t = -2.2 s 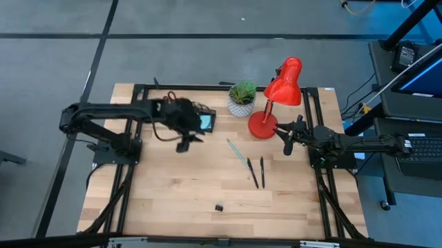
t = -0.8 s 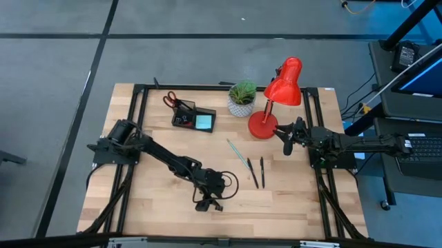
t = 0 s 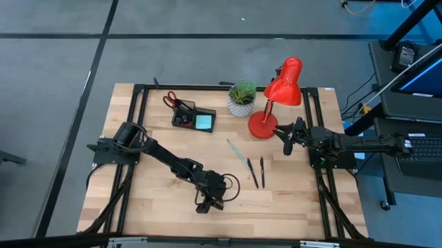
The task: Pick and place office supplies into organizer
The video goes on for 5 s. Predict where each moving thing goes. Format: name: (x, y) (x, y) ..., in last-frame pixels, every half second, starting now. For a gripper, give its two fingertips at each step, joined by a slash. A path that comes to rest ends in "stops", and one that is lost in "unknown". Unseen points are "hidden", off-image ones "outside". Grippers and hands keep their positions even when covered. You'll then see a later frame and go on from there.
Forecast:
black binder clip: (219, 208) (219, 207) hidden hidden hidden hidden hidden hidden hidden hidden (180, 120)
robot's left gripper: (223, 204)/(221, 208) (222, 206)/(222, 206) (211, 164)/(211, 164) (193, 127)/(193, 127) (192, 116)/(192, 116) (190, 120)/(190, 120) (188, 121)/(188, 121) (188, 121)/(188, 121) (190, 115)/(191, 118) (198, 135)/(197, 138) (188, 164)/(186, 167)

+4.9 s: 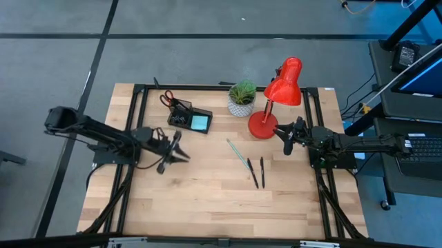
robot's left gripper: (190, 158)/(189, 161) (184, 174)/(182, 177) (188, 161)/(187, 163) (189, 150)/(189, 152) (183, 134)/(182, 135) (175, 119)/(175, 120) (172, 115)/(173, 116) stops
robot's right gripper: (273, 130)/(275, 126) (273, 131)/(275, 127) (272, 131)/(275, 126) (273, 131)/(275, 126) (273, 131)/(275, 126) (273, 130)/(275, 125) (270, 129)/(272, 124) (262, 149)/(266, 146) (262, 159)/(268, 156) (260, 159)/(265, 157) (258, 159)/(266, 156)

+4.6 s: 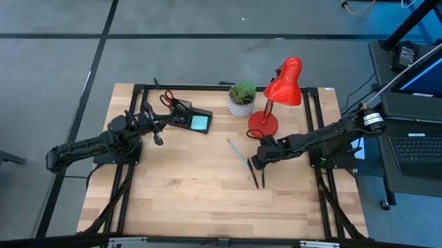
black pen: (262, 172) (262, 172) (262, 172) (262, 172) (262, 172) (262, 172) (262, 172) (262, 172) (263, 172) (268, 172) (273, 173)
robot's right gripper: (260, 159)/(265, 157) (258, 160)/(266, 156) (256, 160)/(265, 155) (258, 161)/(267, 157) (259, 162)/(268, 158) (260, 163)/(269, 159) (260, 163)/(267, 160) (261, 165)/(267, 162) (263, 165)/(269, 162) (266, 165)/(270, 163) (267, 166)/(270, 163)

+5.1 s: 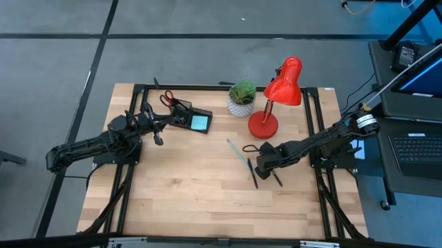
black pen: (274, 173) (274, 172) (275, 172) (276, 170) (269, 167) hidden (215, 139) (198, 136) (184, 134) stops
robot's left gripper: (173, 116)/(173, 117) (173, 116)/(173, 117) (173, 116)/(173, 117) (173, 116)/(173, 117) (173, 116)/(173, 117) (173, 116)/(173, 117) (176, 128)/(175, 132) (179, 133)/(178, 140) (182, 134)/(181, 142) (185, 131)/(185, 138) (189, 132)/(189, 136)
robot's right gripper: (268, 166)/(270, 163) (267, 166)/(269, 163) (267, 166)/(269, 163) (267, 163)/(268, 162) (256, 160)/(257, 159) (229, 151)/(229, 149) (211, 135)/(211, 133) (190, 134)/(191, 131) (179, 133)/(180, 131) stops

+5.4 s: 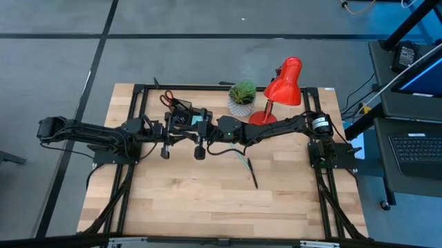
black pen: (183, 134) (183, 134) (182, 127) (177, 109) (177, 102) (179, 103) (181, 107) stops
robot's left gripper: (189, 133)/(189, 135) (189, 133)/(189, 135) (186, 124)/(186, 125) (178, 102)/(179, 103) (177, 94)/(178, 95) (181, 97)/(182, 97) (181, 102)/(182, 103) (181, 103)/(183, 104) (182, 98)/(184, 101) (187, 108)/(188, 112) (190, 122)/(190, 127)
robot's right gripper: (179, 133)/(179, 131) (180, 138)/(181, 131) (194, 143)/(195, 131) (221, 144)/(222, 133) (226, 143)/(227, 131) (226, 144)/(228, 132) (226, 144)/(228, 132) (226, 144)/(228, 132) (227, 147)/(229, 136) (230, 160)/(230, 148) (241, 155)/(246, 148)

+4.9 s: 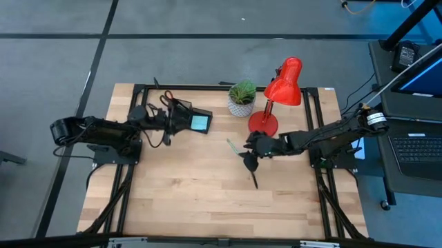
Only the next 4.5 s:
black pen: (253, 173) (253, 173) (253, 173) (253, 173) (253, 173) (256, 172) (252, 166) (224, 153) (198, 124) (191, 101)
teal pencil: (238, 154) (238, 154) (238, 154) (238, 154) (238, 154) hidden hidden (214, 163) (206, 164) (196, 166)
robot's left gripper: (190, 121)/(189, 126) (191, 130)/(190, 135) (192, 131)/(191, 136) (192, 131)/(191, 136) (192, 132)/(191, 137) (192, 132)/(191, 137) (192, 131)/(191, 136) (192, 128)/(192, 132) (192, 130)/(191, 135) (185, 148)/(183, 152)
robot's right gripper: (239, 155)/(243, 147) (248, 158)/(252, 153) (247, 161)/(252, 156) (247, 160)/(253, 157) (248, 164)/(254, 161) (250, 164)/(252, 162) (248, 163)/(249, 162) (219, 145)/(220, 144) (193, 120)/(193, 118) (187, 93)/(188, 91)

